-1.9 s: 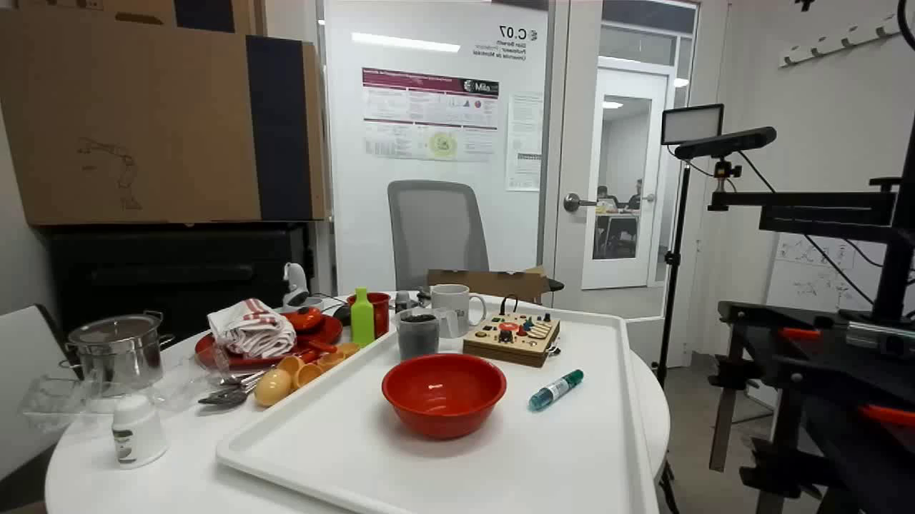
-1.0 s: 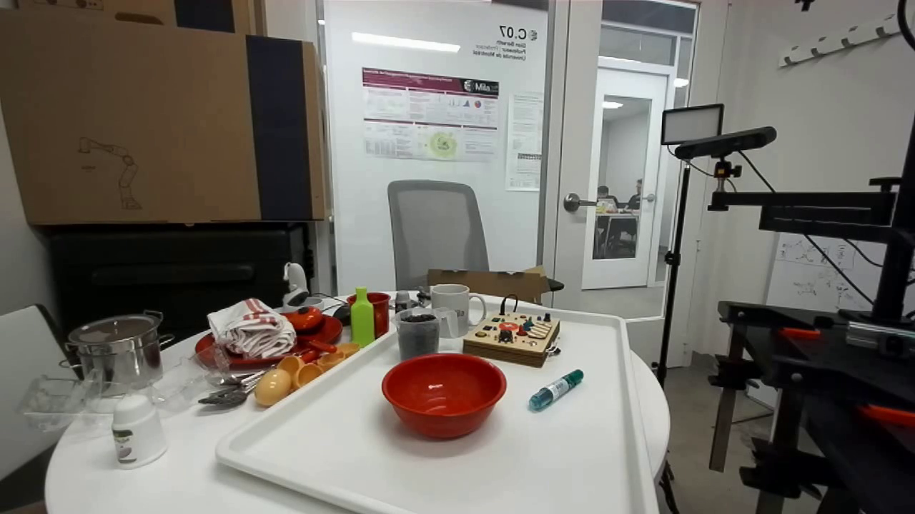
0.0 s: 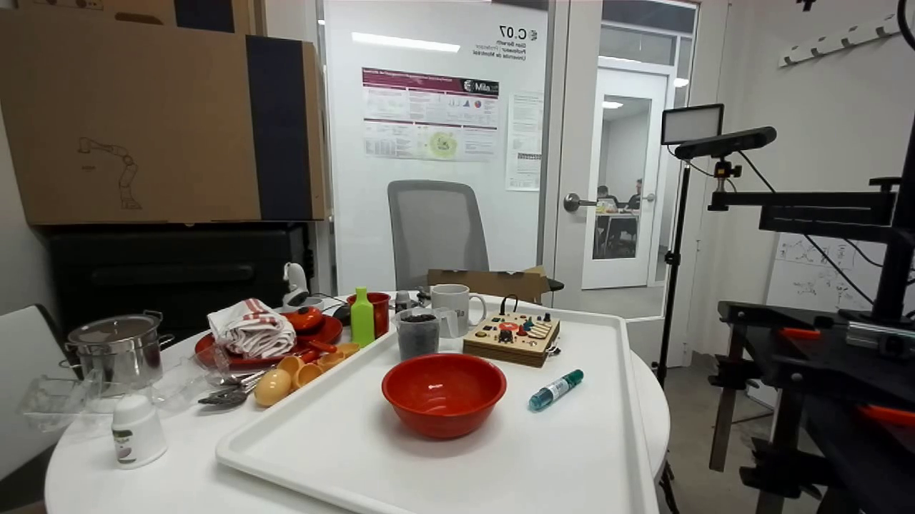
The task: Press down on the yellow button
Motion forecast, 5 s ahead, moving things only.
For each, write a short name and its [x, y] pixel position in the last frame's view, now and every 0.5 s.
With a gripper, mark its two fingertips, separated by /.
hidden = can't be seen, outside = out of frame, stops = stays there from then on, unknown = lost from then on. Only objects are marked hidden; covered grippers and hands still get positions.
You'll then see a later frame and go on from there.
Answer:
gripper: outside [612, 34]/[617, 5] [595, 124]/[577, 127] [591, 133]/[571, 139] [580, 164]/[567, 171] [543, 196]/[537, 200] [533, 201]/[526, 204] [528, 207]/[520, 209] [512, 223]/[509, 228] [505, 250]/[504, 253] [497, 271]/[496, 272]

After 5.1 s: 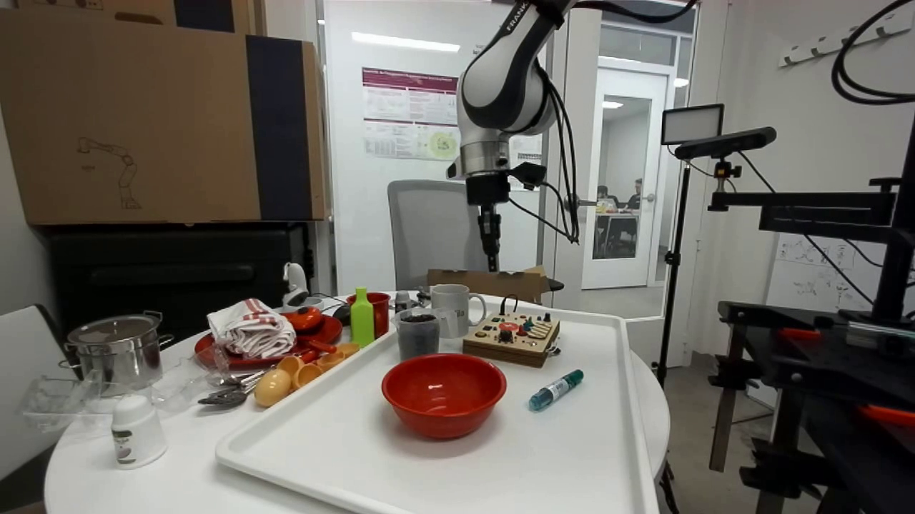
gripper: [495, 274]/[495, 275] [487, 294]/[487, 296] [483, 304]/[482, 305] [486, 308]/[485, 309] [485, 320]/[484, 321] [480, 321]/[478, 322] [481, 323]/[480, 324] [481, 323]/[479, 324] [483, 326]/[481, 327] [485, 331]/[483, 332] [486, 334]/[484, 335]

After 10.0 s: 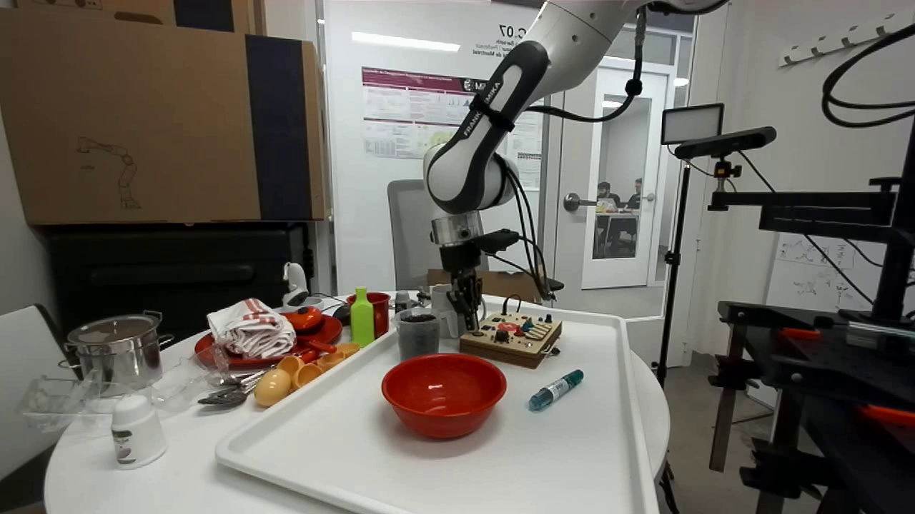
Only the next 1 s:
gripper: [476, 330]/[474, 332] [472, 321]/[470, 322] [467, 297]/[465, 298]

